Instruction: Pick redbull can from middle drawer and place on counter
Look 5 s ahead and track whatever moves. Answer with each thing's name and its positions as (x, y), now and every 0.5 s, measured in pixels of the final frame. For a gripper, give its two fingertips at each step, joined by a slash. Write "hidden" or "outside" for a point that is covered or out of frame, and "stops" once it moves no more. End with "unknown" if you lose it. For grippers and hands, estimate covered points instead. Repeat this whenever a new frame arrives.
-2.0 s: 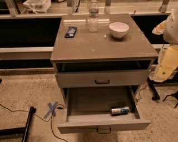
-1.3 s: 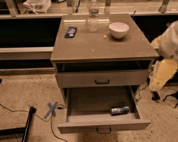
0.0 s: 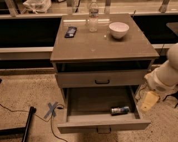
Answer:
robot gripper with yellow fingers: (142, 111)/(145, 77) (134, 114)/(139, 84) (131, 115)/(136, 87) (129, 115)/(133, 88) (127, 116)/(131, 90) (125, 115)/(129, 90) (125, 116)/(128, 92) (123, 116)/(125, 93) (120, 116)/(120, 96) (117, 113)/(117, 101) (117, 113)/(116, 103)

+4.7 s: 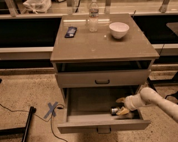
blue and silver Red Bull can: (120, 111) (120, 110) (120, 110) (121, 110) (122, 110) (125, 107) (127, 98) (128, 89) (130, 86) (132, 81) (131, 77)
robot gripper with yellow fingers: (117, 114)/(116, 102) (117, 113)/(116, 104) (118, 113)/(117, 105) (119, 114)/(118, 105) (121, 114)/(119, 105) (124, 112)/(122, 102) (126, 102)/(124, 93) (127, 94)/(125, 84) (129, 91)/(127, 81) (131, 86)/(128, 76) (130, 82)/(127, 72)

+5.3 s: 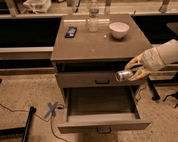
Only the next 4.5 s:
blue and silver Red Bull can: (129, 74) (127, 68) (125, 60) (122, 53) (120, 48) (118, 46) (117, 45) (113, 43) (108, 44) (110, 45)
robot gripper with yellow fingers: (128, 80)/(125, 69) (126, 74)/(122, 63) (125, 65)/(121, 55) (121, 58)/(117, 48) (118, 53)/(115, 44) (116, 51)/(113, 42) (115, 50)/(113, 41) (114, 49)/(110, 35) (118, 56)/(111, 27) (119, 57)/(111, 25)

